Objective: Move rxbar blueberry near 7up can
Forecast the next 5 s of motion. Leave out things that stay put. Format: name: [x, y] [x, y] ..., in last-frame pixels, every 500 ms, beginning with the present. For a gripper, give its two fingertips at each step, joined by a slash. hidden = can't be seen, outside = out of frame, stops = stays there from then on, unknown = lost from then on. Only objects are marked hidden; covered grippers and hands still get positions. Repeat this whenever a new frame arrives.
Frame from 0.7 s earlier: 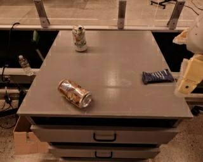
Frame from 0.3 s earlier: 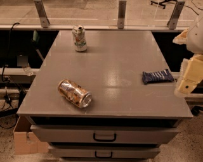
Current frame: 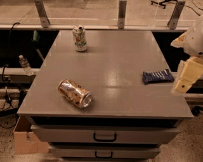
dark blue rxbar snack bar: [158, 77] [158, 77] [158, 77] [158, 77] [158, 77] [158, 77] [158, 78] [159, 66] [159, 60] [152, 59] [134, 53]
robot gripper: [176, 93]/[172, 44] [169, 89]/[167, 47] [163, 88]/[160, 52] [159, 90]/[157, 59] [157, 89]/[155, 65] [155, 85]/[154, 69] [154, 82]/[154, 72] [155, 71]/[155, 60] [155, 65]/[155, 54] [148, 63]/[149, 53] [131, 57]/[131, 48]

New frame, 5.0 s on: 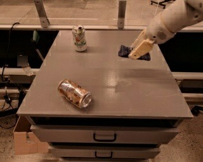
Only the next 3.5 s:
dark blue rxbar snack bar: [134, 53] [113, 49] [104, 47] [101, 45] [99, 43] [99, 45] [100, 47] [100, 48]
robot gripper: [131, 57]/[131, 48] [109, 52]/[111, 44] [100, 49]/[102, 42] [98, 47]/[100, 41] [95, 46]/[98, 39] [96, 48]/[99, 39] [96, 50]/[101, 39] [96, 51]/[102, 39]

